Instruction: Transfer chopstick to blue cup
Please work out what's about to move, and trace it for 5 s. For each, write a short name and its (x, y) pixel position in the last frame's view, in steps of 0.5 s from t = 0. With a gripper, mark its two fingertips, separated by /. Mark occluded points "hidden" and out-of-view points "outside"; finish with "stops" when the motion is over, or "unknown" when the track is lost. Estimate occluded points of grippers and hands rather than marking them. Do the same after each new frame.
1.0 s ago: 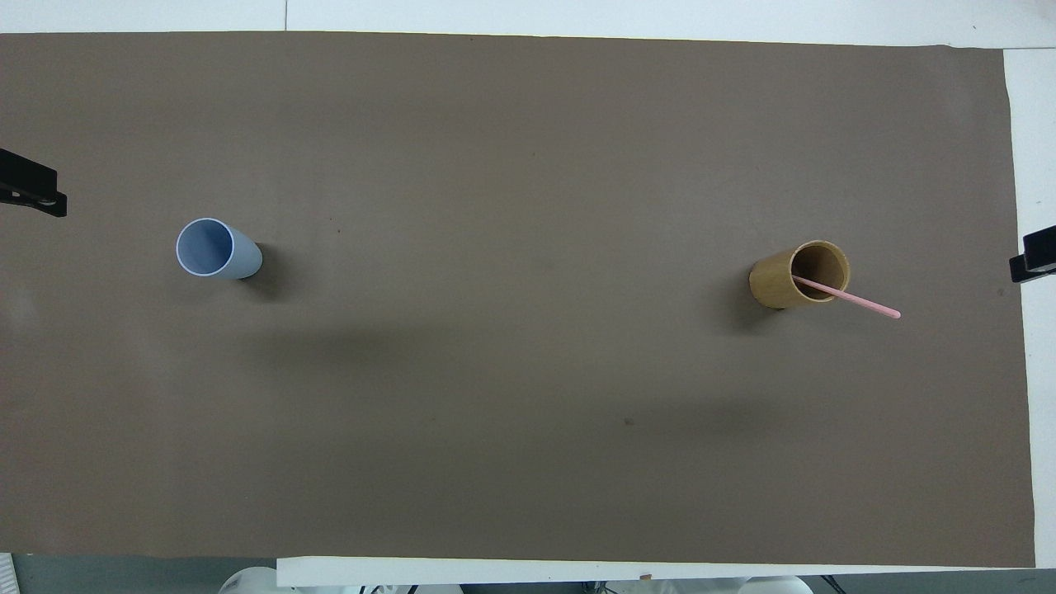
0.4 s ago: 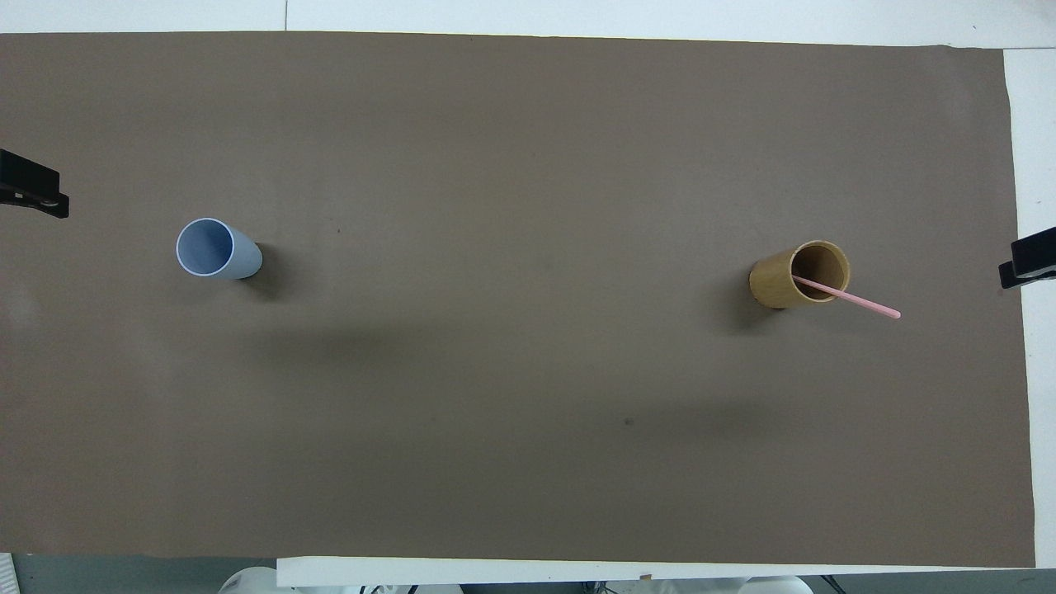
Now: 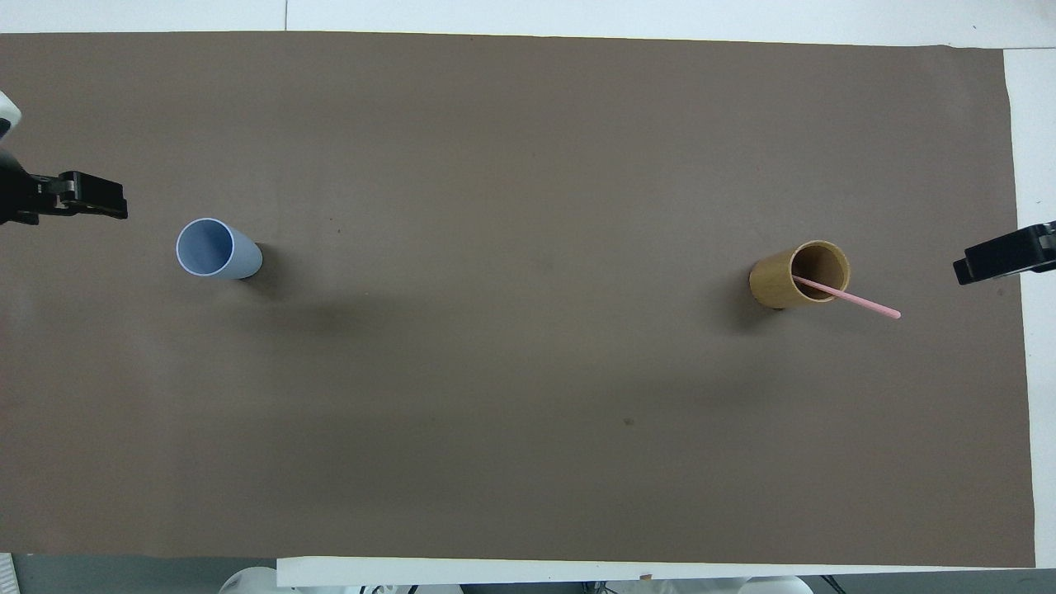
blue cup: (218, 249) (218, 249) (222, 248) (343, 240) (472, 272) (509, 285) stops
pink chopstick: (843, 295) (843, 295) (843, 295) (843, 295) (843, 295) (843, 294) (876, 274) (865, 261) (605, 276) (540, 329) (533, 329)
robot's left gripper: (113, 206)/(29, 212) (184, 240)/(115, 247) (192, 248)/(167, 252) (290, 234)/(286, 235) (457, 272)/(454, 272) (492, 303)/(473, 308) (487, 267)/(421, 289) (230, 201)/(147, 225) (63, 209)/outside (73, 209)/outside (73, 209)/outside
robot's right gripper: outside/(966, 273) (939, 257)/(874, 289) (880, 297)/(830, 322) (877, 305)/(836, 326) (872, 307)/(844, 321) (861, 312)/(856, 314) (907, 297)/(902, 300) (902, 287)/(895, 291) (606, 308)/(598, 309) (543, 362)/(536, 362) (547, 358)/(539, 357)

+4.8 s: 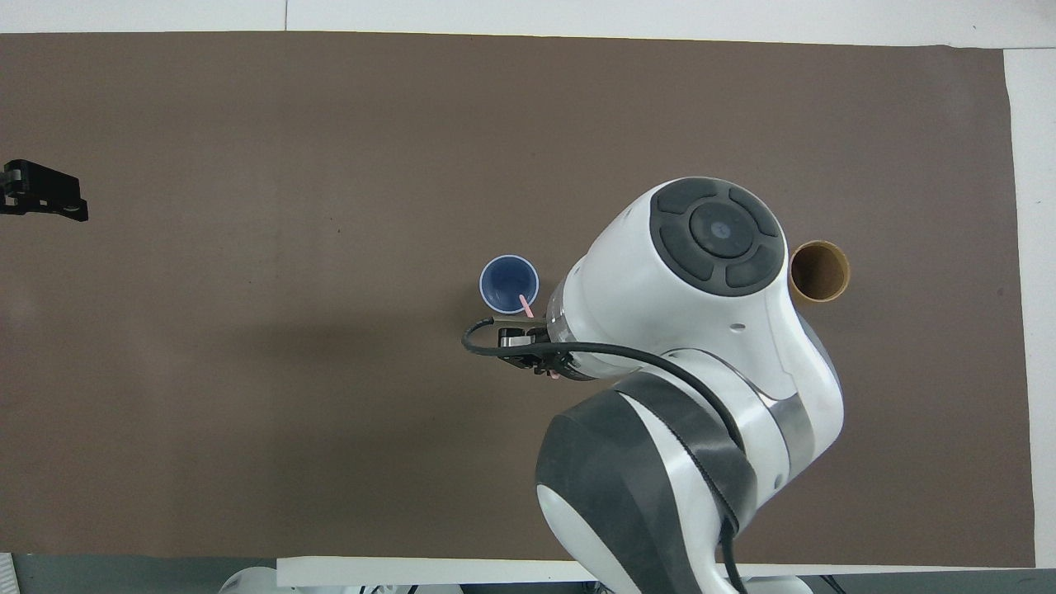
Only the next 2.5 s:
pink chopstick: (538, 337) (523, 315) (508, 317) stops
robot's right gripper: (549, 364)/(542, 364) (553, 338)/(525, 335) (684, 254)/(603, 234) (987, 224)/(887, 219) outside/(1027, 264) outside/(1027, 265)

